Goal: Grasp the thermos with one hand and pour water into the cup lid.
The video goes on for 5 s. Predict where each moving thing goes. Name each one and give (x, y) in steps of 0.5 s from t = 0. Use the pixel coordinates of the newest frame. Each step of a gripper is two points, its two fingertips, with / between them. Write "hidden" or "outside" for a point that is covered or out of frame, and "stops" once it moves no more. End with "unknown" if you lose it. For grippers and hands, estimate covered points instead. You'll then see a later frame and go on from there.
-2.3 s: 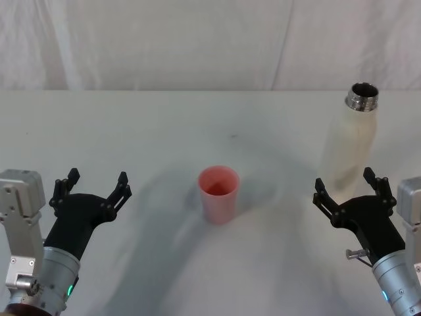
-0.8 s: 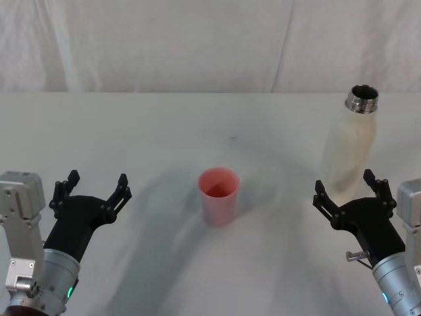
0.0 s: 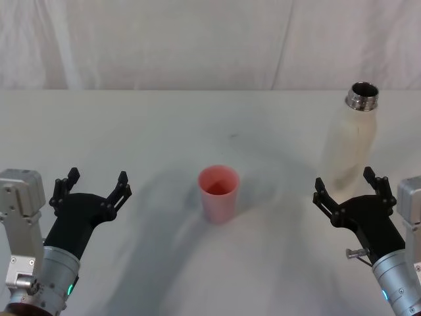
robot's right gripper: (317, 177)/(363, 168) (317, 177)/(363, 168) (317, 177)/(363, 168) (321, 172)/(368, 164) (326, 168)/(371, 161) (328, 158)/(372, 151) (326, 152)/(370, 146) (324, 146)/(367, 142) (322, 143)/(365, 139) stops

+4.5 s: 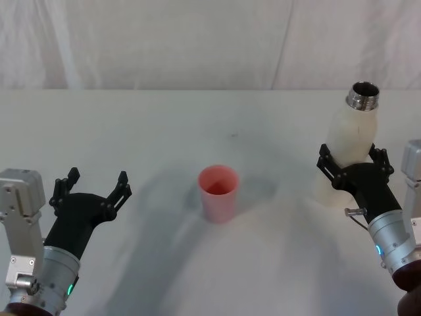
white thermos with steel rim: (349, 145) (347, 142) (344, 137) (336, 130) (320, 127) (303, 128) (296, 134) (293, 145) (290, 155) stops
robot's right gripper: (323, 144)/(364, 139) (323, 143)/(364, 139) (318, 133)/(360, 126) (310, 131)/(353, 118) (291, 136)/(331, 111) (276, 144)/(308, 110) (272, 151)/(298, 116) (271, 163)/(293, 127) (269, 172)/(287, 136) (268, 175)/(283, 139) (269, 172)/(282, 136)

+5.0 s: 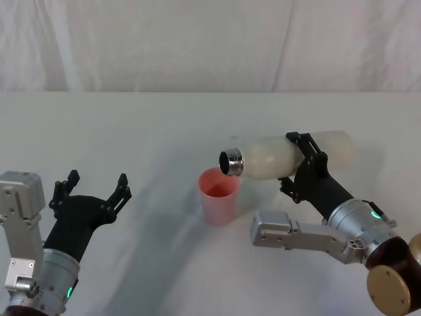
white thermos with steel rim: (289, 155) (289, 153) (291, 149) (293, 144) (293, 142) (295, 139) (294, 140) (294, 140) (293, 140) (293, 141) (289, 140)
robot's right gripper: (269, 172)/(282, 136) (270, 170)/(281, 135) (272, 167)/(281, 132) (273, 165)/(282, 130) (275, 162)/(283, 128) (276, 160)/(284, 125) (278, 159)/(285, 124) (276, 159)/(283, 124) (275, 159)/(282, 125) (275, 159)/(283, 124) (269, 160)/(281, 125)

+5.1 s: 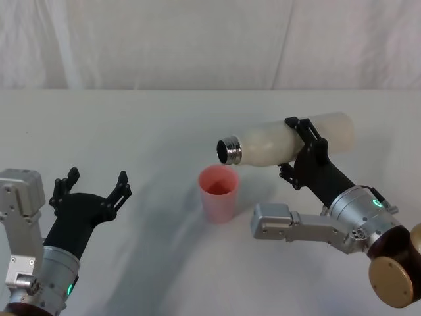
white thermos with steel rim: (287, 140) (289, 133) (290, 127) (297, 122) (318, 128) (337, 130) (340, 138) (342, 144) (342, 146) (342, 150) (343, 154)
robot's right gripper: (268, 160)/(280, 124) (264, 156)/(283, 119) (266, 146)/(290, 109) (273, 138)/(304, 103) (299, 140)/(339, 111) (311, 139)/(355, 114) (318, 143)/(363, 125) (313, 148)/(356, 132) (315, 150)/(358, 136) (319, 154)/(361, 142) (317, 158)/(358, 147)

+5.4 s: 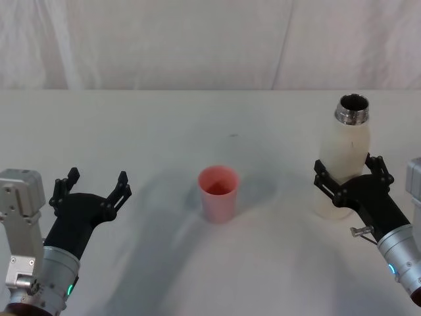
robot's right gripper: (317, 159)/(358, 148) (317, 159)/(358, 148) (316, 160)/(359, 148) (316, 160)/(359, 148) (317, 161)/(359, 150) (321, 162)/(363, 152) (322, 166)/(366, 155) (325, 169)/(369, 158) (331, 176)/(375, 165) (337, 185)/(382, 174) (315, 201)/(359, 187)

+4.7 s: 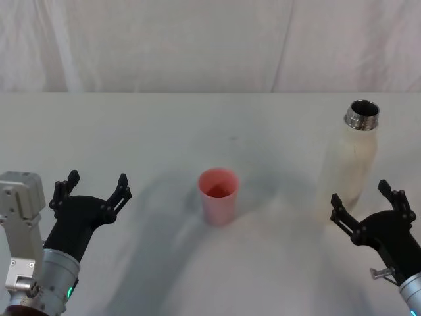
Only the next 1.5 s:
robot's right gripper: (333, 191)/(378, 179) (305, 205)/(348, 190) (292, 206)/(335, 190) (288, 206)/(330, 190)

